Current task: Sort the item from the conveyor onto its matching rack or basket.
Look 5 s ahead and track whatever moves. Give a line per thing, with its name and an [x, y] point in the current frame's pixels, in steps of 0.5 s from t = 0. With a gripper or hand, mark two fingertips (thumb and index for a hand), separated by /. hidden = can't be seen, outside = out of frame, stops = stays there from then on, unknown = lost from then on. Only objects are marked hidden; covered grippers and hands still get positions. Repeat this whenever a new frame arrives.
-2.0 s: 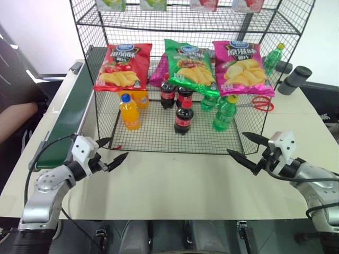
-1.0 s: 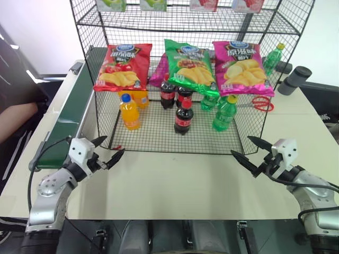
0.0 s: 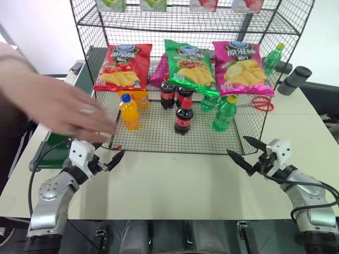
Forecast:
cola bottle with red cap: [183, 117] [183, 117] [126, 92] [31, 52] [38, 37] [64, 45] [83, 53] [77, 61] [72, 71] [65, 84] [58, 99]
left gripper: [106, 139]/[125, 150] [106, 137]/[125, 149] [106, 137]/[125, 148] [106, 138]/[125, 148] [90, 135]/[112, 142] [67, 131]/[91, 133] [46, 126]/[74, 125] [51, 130]/[78, 129] [55, 130]/[81, 128] [51, 128]/[78, 128] [46, 127]/[73, 125]
right gripper: [243, 137]/[227, 149] [243, 134]/[227, 147] [243, 135]/[226, 148] [241, 137]/[225, 149] [236, 135]/[220, 147] [231, 134]/[216, 146] [225, 133]/[210, 146] [218, 136]/[205, 150] [217, 134]/[204, 149] [203, 133]/[193, 152] [198, 135]/[188, 155]
human hand: [101, 108]/[117, 126] [169, 100]/[184, 101] [123, 70]/[133, 70] [23, 20]/[35, 22] [4, 13]/[16, 15] [3, 31]/[11, 32] [4, 65]/[1, 73] outside outside outside outside

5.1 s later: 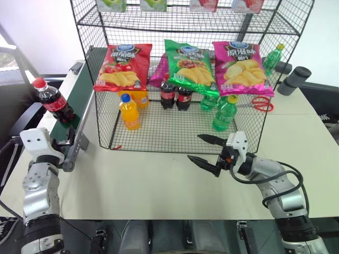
cola bottle with red cap: [56, 103] [48, 122] [81, 130] [126, 134] [152, 139] [163, 142] [174, 144] [181, 131] [181, 119] [179, 117] [179, 116]
left gripper: [45, 127]/[72, 125] [42, 126]/[68, 127] [82, 130]/[100, 135] [129, 135]/[142, 148] [155, 138]/[166, 155] [166, 138]/[174, 160] [177, 138]/[183, 165] [154, 133]/[165, 153] [139, 133]/[154, 148] stops
right gripper: [197, 135]/[187, 155] [196, 138]/[186, 158] [193, 135]/[183, 155] [190, 131]/[181, 150] [186, 132]/[176, 150] [183, 134]/[172, 151] [181, 135]/[168, 153] [185, 122]/[171, 135] [187, 113]/[171, 120] [187, 110]/[169, 116] [189, 108]/[166, 113]

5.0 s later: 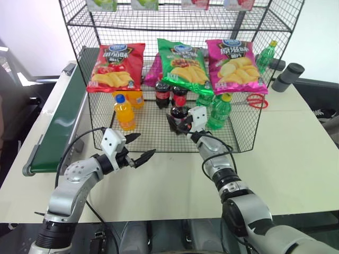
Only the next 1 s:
left gripper: [141, 133]/[156, 149] [141, 133]/[157, 149] [119, 137]/[135, 151]
right gripper: [189, 108]/[166, 113] [201, 106]/[182, 114] [237, 125]/[221, 142]

